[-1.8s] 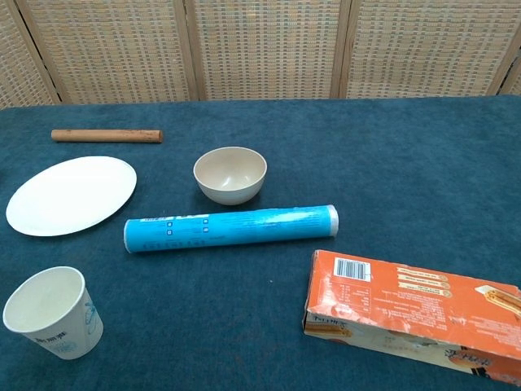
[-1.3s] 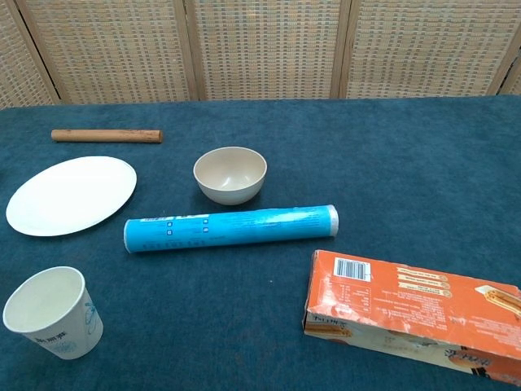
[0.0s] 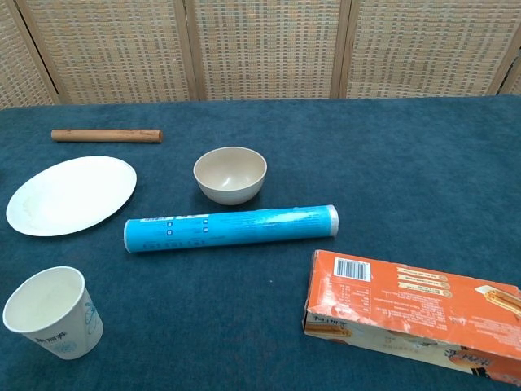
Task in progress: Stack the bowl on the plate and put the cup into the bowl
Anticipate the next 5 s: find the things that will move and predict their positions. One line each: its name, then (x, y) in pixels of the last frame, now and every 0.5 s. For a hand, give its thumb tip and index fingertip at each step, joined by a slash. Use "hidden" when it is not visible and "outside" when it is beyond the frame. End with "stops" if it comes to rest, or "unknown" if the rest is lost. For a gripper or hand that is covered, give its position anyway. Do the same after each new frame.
beige bowl: (230, 175) (230, 175) (230, 175) (230, 175) (230, 175) (236, 172) (219, 154) (144, 139) (75, 153) (56, 168) (56, 174)
five-fingered robot hand: outside (66, 149)/(102, 87) (127, 165)/(160, 121) (176, 182)/(199, 151) (193, 194)/(209, 171) (208, 186)/(216, 172) (195, 162)/(201, 150) (119, 147)/(125, 133) (50, 163)/(54, 149) (32, 179)/(36, 165) (32, 192)/(44, 169)

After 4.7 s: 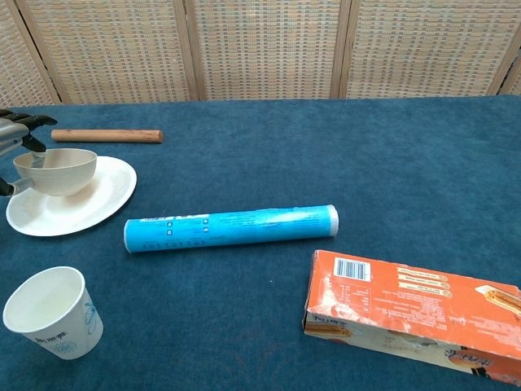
white paper cup: (55, 312) (55, 312) (55, 312) (55, 312) (55, 312) (55, 312) (55, 312) (56, 311) (64, 307) (60, 277) (38, 179)
five-fingered robot hand: (32, 182)/(37, 169) (33, 198)/(48, 169) (28, 197)/(54, 147) (9, 165)/(42, 100) outside (0, 314)/(8, 275) (0, 327)/(18, 293) (10, 331)/(28, 310) (29, 318)/(37, 314) (26, 282)/(31, 280) (5, 179)/(9, 172)

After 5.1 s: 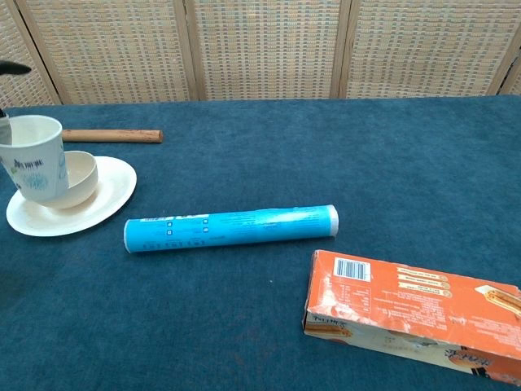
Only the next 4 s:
white paper cup: (33, 156) (35, 126) (41, 139) (48, 154) (51, 166) (54, 171) stops
five-fingered robot hand: (0, 155)/(4, 147) (9, 125)/(12, 113) (21, 137)/(24, 125) (33, 157)/(37, 138) (44, 179)/(54, 145) (28, 168)/(38, 119) outside (13, 159)/(25, 102) (3, 193)/(17, 78)

